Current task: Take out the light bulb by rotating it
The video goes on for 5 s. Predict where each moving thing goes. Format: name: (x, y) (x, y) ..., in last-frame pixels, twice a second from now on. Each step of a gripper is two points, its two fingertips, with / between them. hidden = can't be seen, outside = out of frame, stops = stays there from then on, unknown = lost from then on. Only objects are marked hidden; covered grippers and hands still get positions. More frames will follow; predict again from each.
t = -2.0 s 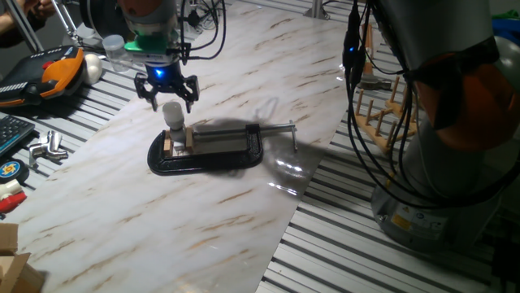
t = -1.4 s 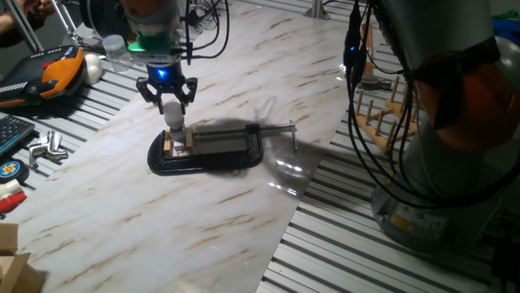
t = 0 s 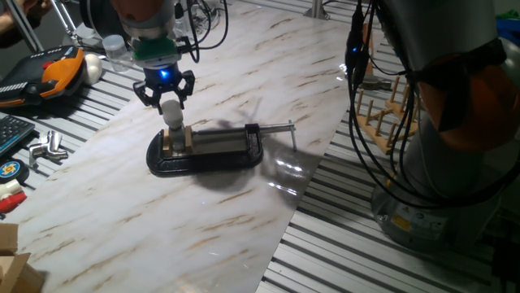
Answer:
black two-finger gripper: (161, 114)/(183, 109) (162, 115)/(182, 108) (164, 117)/(182, 106) (164, 117)/(181, 104) (165, 118)/(180, 104) (166, 118)/(179, 103) (167, 118)/(177, 102) (167, 117)/(175, 102) (166, 116)/(174, 100) (163, 118)/(175, 98) (164, 117)/(178, 101)

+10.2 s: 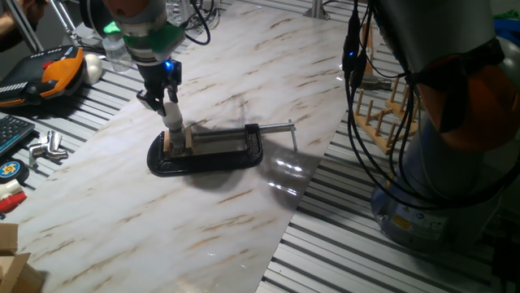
black two-finger gripper: (164, 116)/(177, 103) (162, 110)/(169, 101) (159, 107)/(168, 98) (151, 107)/(172, 92) (150, 107)/(175, 94) (149, 107)/(177, 95) (149, 106)/(180, 97) (151, 106)/(179, 101) (151, 105)/(178, 103) stops

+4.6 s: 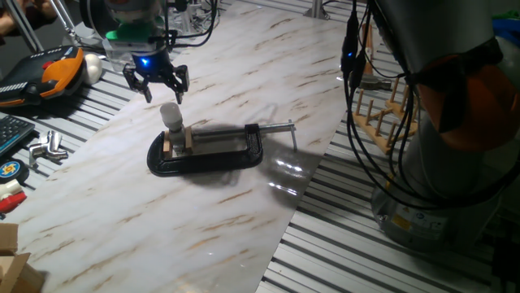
black two-finger gripper: (149, 102)/(180, 104) (150, 101)/(180, 106) (152, 100)/(179, 108) (156, 101)/(179, 111) (158, 98)/(178, 112) (161, 97)/(176, 114) (165, 97)/(173, 115) (168, 98)/(170, 116) (171, 98)/(168, 117) (173, 100)/(168, 119) (175, 101)/(168, 121)

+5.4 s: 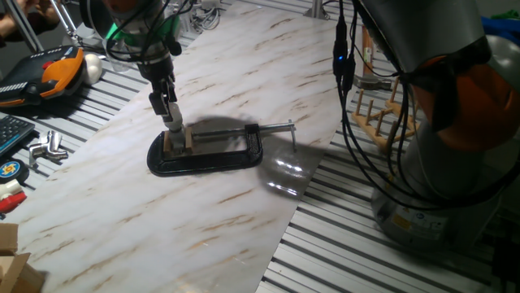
black two-finger gripper: (175, 102)/(168, 121) (173, 103)/(170, 120) (171, 103)/(172, 119) (169, 103)/(173, 118) (168, 103)/(174, 118) (167, 103)/(175, 118) (166, 103)/(176, 119) (164, 103)/(177, 118) (163, 104)/(179, 117) stops

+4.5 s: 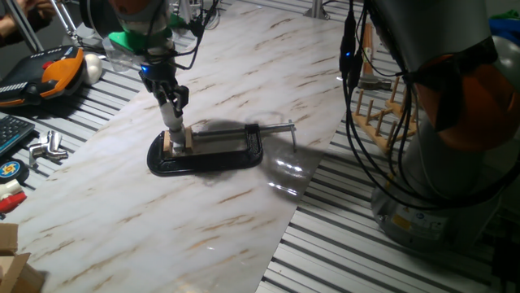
white light bulb: (171, 116) (171, 115) (171, 115) (172, 112) (173, 101) (180, 94) (189, 92) (195, 92) (196, 93) (200, 94) (208, 94)
black two-finger gripper: (162, 105)/(180, 116) (161, 106)/(180, 114) (159, 108)/(180, 113) (159, 107)/(180, 109) (160, 96)/(182, 96) (168, 89)/(190, 90) (178, 86)/(199, 89) (184, 86)/(204, 89) (186, 86)/(206, 90) (183, 86)/(208, 90) (178, 84)/(210, 90)

